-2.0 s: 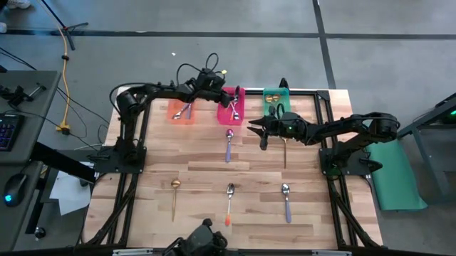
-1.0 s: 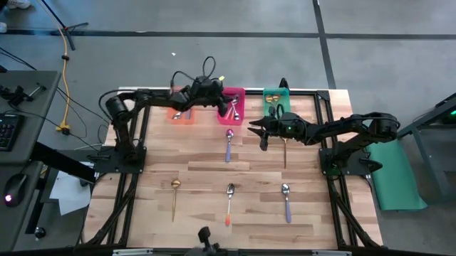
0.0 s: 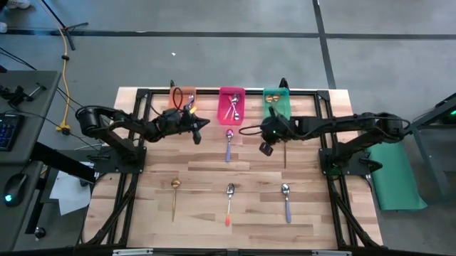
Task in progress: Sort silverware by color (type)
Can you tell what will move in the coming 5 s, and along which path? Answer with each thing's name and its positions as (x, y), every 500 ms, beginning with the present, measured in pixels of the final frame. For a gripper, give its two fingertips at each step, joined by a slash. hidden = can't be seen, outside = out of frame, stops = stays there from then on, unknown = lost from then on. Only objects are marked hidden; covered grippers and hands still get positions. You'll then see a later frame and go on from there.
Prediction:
gold spoon: (285, 150) (285, 150) (285, 150) (279, 150) (275, 116) (276, 107) stops
robot's left gripper: (210, 121)/(210, 121) (211, 121)/(211, 121) (212, 121)/(212, 121) (212, 121)/(212, 121) (212, 120)/(212, 120) (212, 120)/(212, 120) (213, 122)/(213, 122) (222, 128)/(222, 128) (226, 132)/(227, 134) (224, 134)/(228, 137) (230, 139)/(234, 142)
robot's right gripper: (261, 136)/(262, 135) (276, 145)/(280, 143) (284, 143)/(287, 142) (277, 144)/(277, 144) (268, 105)/(268, 105) (272, 99)/(272, 99) (271, 100)/(273, 99) (259, 94)/(259, 94) (259, 104)/(259, 104) stops

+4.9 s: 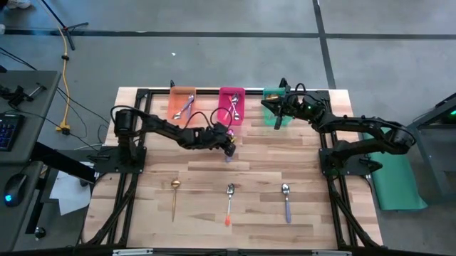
purple-handled silver spoon: (229, 146) (225, 146) (217, 147) (212, 147) (212, 147) (212, 147) (212, 146) (211, 145) (207, 138) (184, 109) (180, 106)
robot's left gripper: (229, 138)/(233, 141) (225, 142)/(228, 146) (218, 148)/(219, 149) (210, 140)/(210, 140) (213, 141)/(214, 143) (217, 140)/(219, 144) (216, 142)/(218, 145) (218, 144)/(218, 144) (213, 136)/(213, 136) (188, 101)/(188, 101) (188, 102)/(188, 102)

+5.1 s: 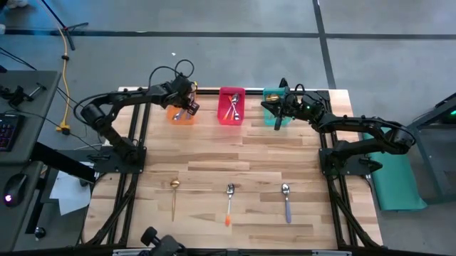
orange-handled silver spoon: (229, 204) (229, 204) (229, 204) (229, 204) (229, 204) (230, 203) (232, 201) (234, 199) (234, 199) (232, 195) (229, 171)
robot's left gripper: (187, 102)/(187, 102) (184, 101)/(185, 102) (199, 111)/(200, 112) (215, 136)/(215, 137) (212, 134)/(212, 135) (212, 136)/(212, 137) (212, 137)/(212, 138) stops
robot's right gripper: (261, 103)/(261, 103) (261, 103)/(261, 103) (261, 106)/(261, 106) (253, 132)/(253, 132) (244, 171)/(244, 170) (229, 190)/(231, 184) (230, 188)/(231, 182) (230, 184)/(230, 177) (228, 188)/(228, 181) (228, 186)/(228, 185) (226, 153)/(226, 153)

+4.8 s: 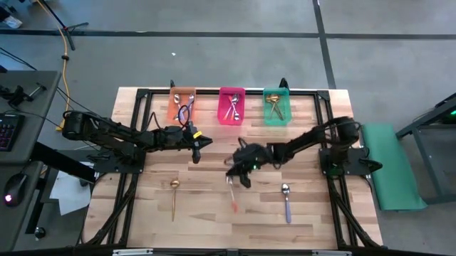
orange-handled silver spoon: (232, 193) (224, 138) (227, 116) (231, 107) stops
purple-handled silver spoon: (287, 203) (287, 203) (287, 203) (287, 203) (287, 203) (287, 203) (287, 203) (287, 203) (287, 203) (285, 200) (275, 190)
robot's right gripper: (226, 176)/(226, 175) (227, 120)/(227, 120) (236, 84)/(236, 84) (235, 93)/(235, 93) (234, 90)/(236, 88) (240, 106)/(240, 105) (265, 158)/(265, 158) (285, 189)/(285, 189) (286, 199)/(291, 196) (284, 194)/(287, 192) (270, 183)/(270, 183)

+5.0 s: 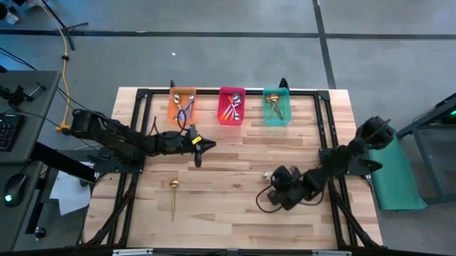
purple-handled silver spoon: (275, 190) (269, 189) (263, 189) (259, 188) (255, 186) (252, 182) (246, 172) (238, 153) (234, 151) (233, 149) (223, 133)
robot's left gripper: (216, 143)/(216, 144) (220, 157)/(220, 158) (220, 157)/(220, 158) (220, 157)/(220, 158) (220, 157)/(220, 158) (220, 157)/(220, 158) (220, 157)/(220, 158) (220, 155)/(219, 157) (232, 146)/(232, 154) (236, 144)/(236, 149) (235, 141)/(235, 143)
robot's right gripper: (270, 183)/(270, 183) (255, 170)/(256, 170) (259, 185)/(262, 181) (258, 182)/(262, 179) (256, 181)/(257, 180) (254, 180)/(254, 179) (245, 167)/(245, 167) (235, 152)/(235, 152) (229, 147)/(229, 147) (229, 145)/(229, 145) (228, 139)/(229, 135)

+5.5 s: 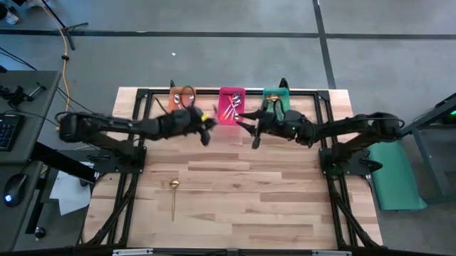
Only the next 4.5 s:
purple-handled silver spoon: (212, 117) (185, 101) (183, 106) stops
robot's left gripper: (217, 121)/(218, 123) (186, 101)/(187, 102) (183, 110)/(184, 110) (179, 104)/(184, 107) (181, 136)/(183, 138) (173, 167)/(177, 170) (169, 188)/(176, 191) (170, 188)/(177, 192) (173, 184)/(179, 189) (173, 184)/(176, 187)
robot's right gripper: (236, 122)/(238, 116) (238, 118)/(238, 118) (238, 118)/(238, 118) (238, 119)/(238, 118) (238, 119)/(238, 119) (238, 120)/(238, 120) (238, 120)/(238, 120) (238, 121)/(238, 121) (237, 125)/(237, 125) (237, 125)/(237, 125)

